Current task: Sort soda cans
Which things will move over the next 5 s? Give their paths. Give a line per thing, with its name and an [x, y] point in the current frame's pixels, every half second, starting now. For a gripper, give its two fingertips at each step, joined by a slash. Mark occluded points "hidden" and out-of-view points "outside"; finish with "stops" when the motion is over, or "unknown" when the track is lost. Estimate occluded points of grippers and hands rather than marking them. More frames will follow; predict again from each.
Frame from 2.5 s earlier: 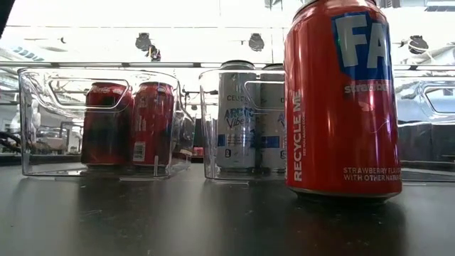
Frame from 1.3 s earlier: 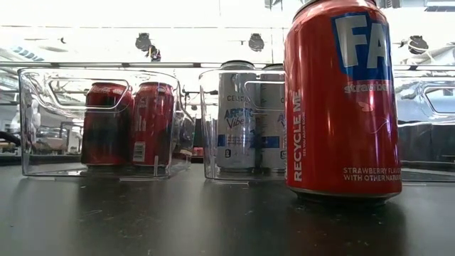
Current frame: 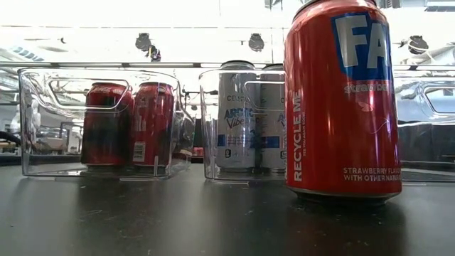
red strawberry Fanta can: [343, 97] [343, 97] [343, 97] [343, 97] [343, 97] [343, 97] [343, 97] [345, 97] [370, 97] [386, 98] [389, 98]
red strawberry Fanta can: hidden hidden hidden hidden hidden hidden [78, 34] [203, 68] [258, 83] [274, 92] [272, 96]
left gripper: outside outside outside outside outside outside outside [275, 75]/[210, 77] [300, 66]/[224, 82] [322, 51]/[234, 86] [314, 41]/[230, 82]

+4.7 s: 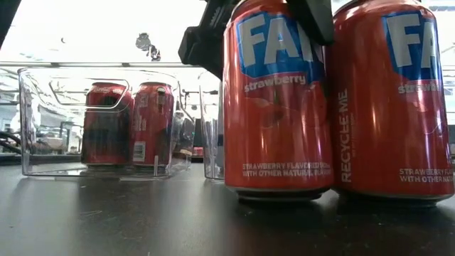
left gripper: [328, 45]/[236, 87] [304, 38]/[226, 80] outside outside outside outside [121, 3]/[136, 33] [114, 11]/[131, 38] [106, 17]/[122, 41] [100, 22]/[115, 44] [100, 23]/[115, 45]

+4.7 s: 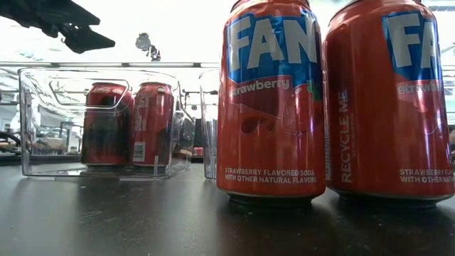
red strawberry Fanta can: [272, 97] [272, 97] [272, 97] [262, 69] [252, 41] [255, 6] [317, 6] hidden hidden hidden hidden
right gripper: outside [262, 4]/[307, 11] [257, 13]/[303, 24] outside outside outside outside [363, 46]/[412, 50] [371, 96]/[423, 100] [372, 105]/[423, 108] [371, 110]/[425, 114]

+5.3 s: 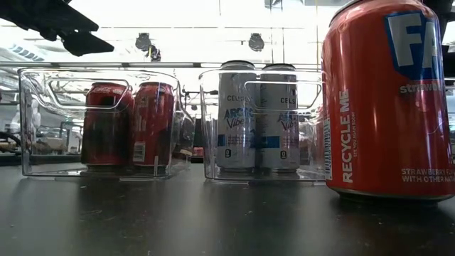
red strawberry Fanta can: [389, 98] [389, 98] [389, 98] [389, 98] [389, 98] [389, 98] [389, 98] [390, 98] [400, 99] [389, 48] [358, 14]
right gripper: [370, 110]/[427, 114] [365, 101]/[427, 105] [362, 67]/[423, 71] [359, 14]/[418, 20] outside outside [345, 10]/[433, 11] [329, 66]/[441, 45] [343, 106]/[451, 91] outside outside

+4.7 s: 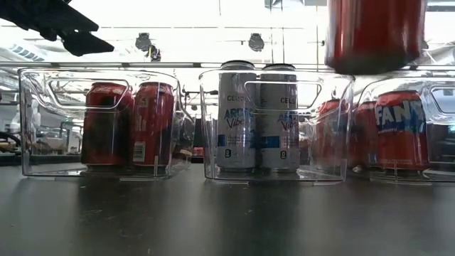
red strawberry Fanta can: [377, 14] [346, 14] [383, 50] [368, 102] [367, 121] [366, 132] stops
right gripper: outside outside [357, 55]/[412, 51] [341, 96]/[388, 89] [338, 112]/[390, 113] [333, 120]/[390, 126] [326, 100]/[378, 106] [324, 58]/[361, 68] [350, 20]/[379, 42] [373, 0]/[380, 27] [344, 0]/[326, 21]

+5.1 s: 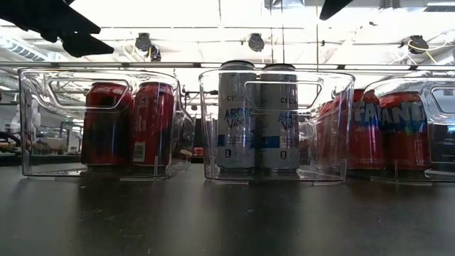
left gripper: [101, 30]/[114, 51] [101, 29]/[114, 50] [102, 31]/[114, 51] [103, 31]/[114, 51] [103, 30]/[114, 51] [102, 22]/[117, 45] [101, 19]/[126, 45] [94, 25]/[120, 47] [100, 48]/[122, 63] stops
right gripper: [338, 0]/[321, 20] [375, 6]/[336, 44] [392, 45]/[361, 73] [387, 49]/[359, 74] [392, 43]/[358, 69] [393, 50]/[357, 76] stops

